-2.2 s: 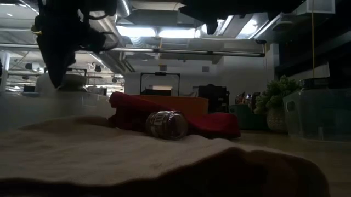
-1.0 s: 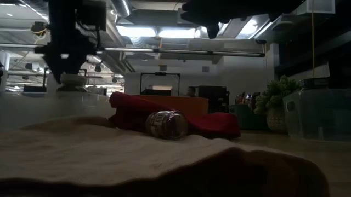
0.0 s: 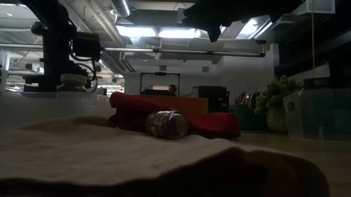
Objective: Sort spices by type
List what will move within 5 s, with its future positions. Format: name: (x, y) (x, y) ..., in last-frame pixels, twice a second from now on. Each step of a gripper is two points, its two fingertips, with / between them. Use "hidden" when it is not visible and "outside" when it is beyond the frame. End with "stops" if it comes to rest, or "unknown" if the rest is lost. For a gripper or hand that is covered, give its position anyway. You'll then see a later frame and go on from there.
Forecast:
small pale spice jar: hidden (92, 89) (120, 65) (141, 43) (145, 35) (147, 27) (149, 23) (149, 24) (151, 30) (159, 47) (170, 66)
robot's left gripper: (56, 112)/(63, 114) (73, 101)/(77, 102) (120, 65)/(122, 63) (145, 39)/(147, 35) (149, 38)/(149, 33) (150, 29)/(150, 22) (154, 21)/(154, 14) (154, 24)/(154, 17) (155, 31)/(155, 18) (144, 23)/(143, 10) (135, 31)/(135, 19)
robot's right gripper: (183, 13)/(182, 21) (183, 15)/(183, 23) (181, 20)/(182, 27) (181, 11)/(182, 18) (169, 9)/(167, 27) (168, 8)/(164, 27) (165, 3)/(161, 23) (157, 13)/(155, 25) (158, 18)/(157, 29) (164, 41)/(164, 48) (180, 66)/(182, 69)

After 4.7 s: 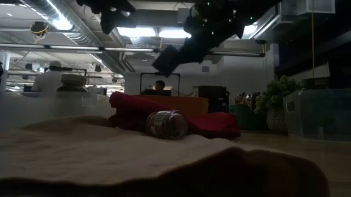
small pale spice jar: (167, 61) (172, 69) hidden hidden hidden hidden hidden hidden hidden hidden hidden
robot's left gripper: (136, 26)/(135, 13) (137, 38)/(137, 27) (140, 52)/(141, 44) (142, 63)/(143, 56) (142, 64)/(143, 57) (138, 61)/(139, 54) (58, 54)/(56, 39) outside outside outside outside
robot's right gripper: (171, 59)/(173, 62) (175, 67)/(177, 69) (175, 99)/(176, 100) (173, 111)/(175, 111) (173, 111)/(175, 112) (174, 111)/(178, 112) (174, 92)/(178, 94) (183, 83)/(186, 88) (174, 77)/(176, 84) (170, 75)/(172, 80) (157, 62)/(157, 70)

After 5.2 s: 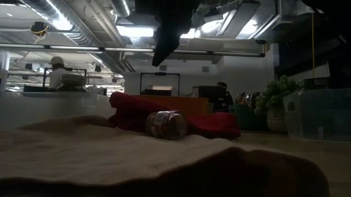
large white-capped spice bottle: hidden hidden hidden hidden (43, 36) (51, 34) (61, 30) (70, 25) (76, 19) (80, 22) (84, 17)
robot's left gripper: outside outside outside outside outside (27, 51)/(16, 29) (37, 52)/(25, 32) (52, 44)/(39, 23) (62, 41)/(49, 21) (70, 41)/(54, 13) (61, 22)/outside
robot's right gripper: (156, 58)/(154, 66) (156, 51)/(153, 61) (143, 49)/(142, 58) (91, 11)/(96, 29) outside/(84, 13) outside/(89, 20) outside/(99, 32) outside/(104, 36) outside/(102, 22) (100, 1)/(106, 29) outside/(107, 21)

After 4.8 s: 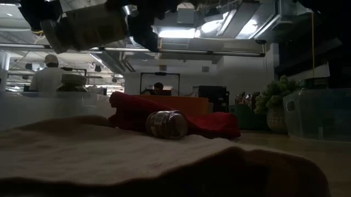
large white-capped spice bottle: (86, 28) (82, 0) (91, 0) (94, 0) (95, 0) (64, 11) (26, 25) (9, 40) (26, 56) (36, 81) (40, 101)
robot's left gripper: (59, 33)/(43, 3) (64, 4)/outside outside outside outside outside (30, 22)/(23, 3) outside (6, 61)/(18, 55) (13, 83)/(23, 82) (21, 96)/(28, 94)
robot's right gripper: (105, 5)/(110, 31) outside outside outside outside outside outside/(130, 3) outside/(140, 6) outside/(165, 6) outside/(184, 11) (189, 19)/(188, 29)

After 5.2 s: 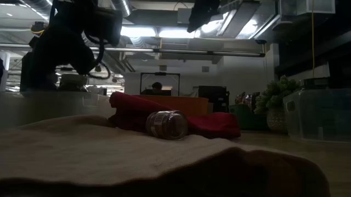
clear spice jar with barcode: (167, 125) (167, 125) (167, 125) (167, 125) (167, 125) (166, 125) (160, 116) (141, 72) (122, 28) (111, 2) hidden
robot's left gripper: (21, 93)/(27, 89) (23, 67)/(28, 55) (61, 48)/(59, 32) (91, 34)/(86, 16) (98, 39)/(92, 21) (95, 47)/(88, 30) (106, 35)/(98, 17) (105, 28)/(92, 9) outside outside outside
robot's right gripper: (190, 22)/(189, 32) (191, 17)/(191, 29) (195, 10)/(195, 33) (170, 45)/(187, 63) (160, 86)/(183, 98) (153, 121)/(177, 127) (154, 131)/(173, 135) (120, 79)/(140, 89) (100, 14)/(118, 26) outside/(102, 3) outside

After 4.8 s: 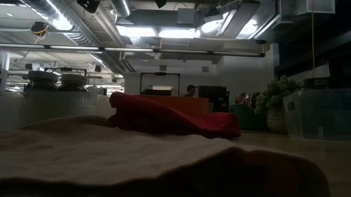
clear spice jar with barcode: hidden hidden hidden hidden (114, 6) (139, 31) hidden hidden hidden hidden hidden
robot's left gripper: outside outside outside outside (110, 3)/outside (153, 42)/(154, 33) (145, 90)/(149, 88) (140, 114)/(144, 114) (140, 112)/(145, 112) (147, 84)/(152, 80) (106, 47)/(99, 31)
robot's right gripper: outside outside outside outside outside (203, 24)/(206, 23) (234, 40)/(235, 32) (244, 59)/(244, 53) (244, 67)/(244, 61) (243, 66)/(243, 62) (241, 64)/(240, 62)

